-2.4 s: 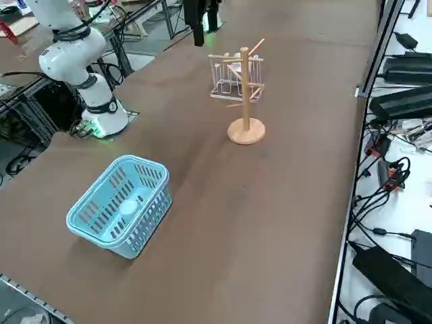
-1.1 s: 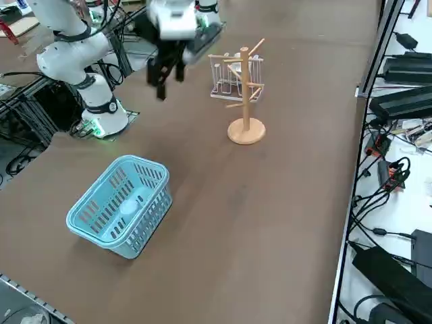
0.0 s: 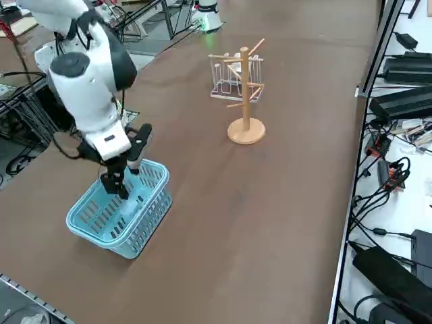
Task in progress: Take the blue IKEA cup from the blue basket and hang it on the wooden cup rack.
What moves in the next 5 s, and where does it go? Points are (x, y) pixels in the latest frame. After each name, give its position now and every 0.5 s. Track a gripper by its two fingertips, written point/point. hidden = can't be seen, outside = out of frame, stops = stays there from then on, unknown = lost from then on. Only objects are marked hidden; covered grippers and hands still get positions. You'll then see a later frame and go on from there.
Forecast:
light blue cup: (130, 211) (130, 211) (130, 211) (130, 211) (131, 211) (131, 211) (131, 211) (133, 194) (136, 159) (138, 125) (166, 93)
gripper: (125, 197)/(136, 173) (124, 210)/(134, 186) (123, 218)/(133, 195) (123, 221)/(133, 197) (123, 222)/(133, 199) (123, 222)/(133, 199) (125, 221)/(133, 201) (127, 221)/(135, 200) (122, 192)/(131, 171) (129, 134)/(134, 111) (156, 92)/(154, 68)

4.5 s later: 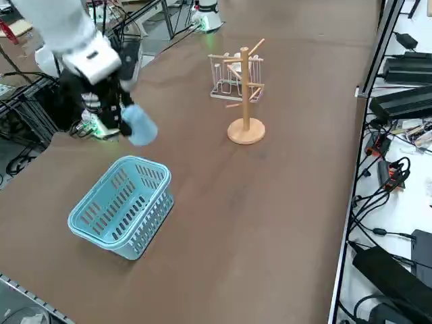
light blue cup: (138, 125) (166, 93) (194, 62) (213, 48) (223, 52) (228, 57) (233, 59) (238, 60) (236, 65) (233, 68) (231, 70)
gripper: (129, 134)/(134, 111) (156, 92)/(154, 68) (192, 63)/(184, 39) (213, 61)/(201, 39) (219, 65)/(206, 43) (224, 71)/(211, 50) (233, 73)/(219, 52) (235, 74)/(222, 53) (237, 77)/(221, 53) (240, 73)/(223, 49) (229, 69)/(216, 44)

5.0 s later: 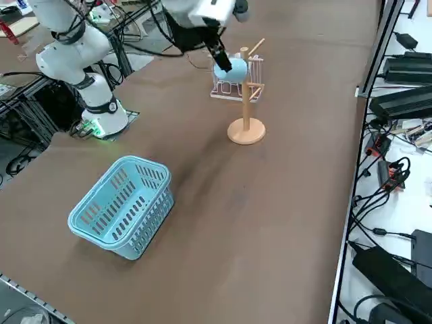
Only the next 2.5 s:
gripper: (229, 69)/(216, 44) (206, 71)/(203, 48) (200, 70)/(207, 52) (201, 57)/(216, 43) stops

